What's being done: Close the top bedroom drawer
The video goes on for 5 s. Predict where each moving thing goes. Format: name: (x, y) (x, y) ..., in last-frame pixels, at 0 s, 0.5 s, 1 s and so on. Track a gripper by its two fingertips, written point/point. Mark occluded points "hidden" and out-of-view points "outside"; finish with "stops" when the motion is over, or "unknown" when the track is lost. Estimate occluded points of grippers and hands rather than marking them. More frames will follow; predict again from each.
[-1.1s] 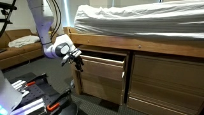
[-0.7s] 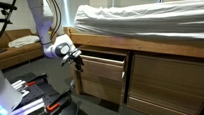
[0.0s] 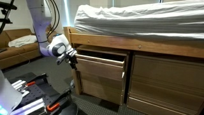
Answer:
gripper: (76, 69)/(77, 63) (65, 65)/(65, 59) (73, 66)/(73, 60) (79, 59)/(77, 55) (81, 53)/(79, 48) (76, 53)/(73, 48) (71, 54)/(70, 49) (69, 58)/(68, 52) (70, 59)/(69, 54) (71, 63)/(72, 58) (74, 63)/(74, 58)

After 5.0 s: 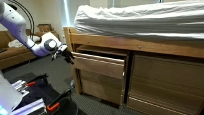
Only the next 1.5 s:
wooden drawer: (98, 64) (98, 63) (102, 61) (102, 61)
gripper: (74, 63)/(74, 58) (76, 63)/(77, 58) (89, 59)/(89, 53) (86, 62)/(86, 57)

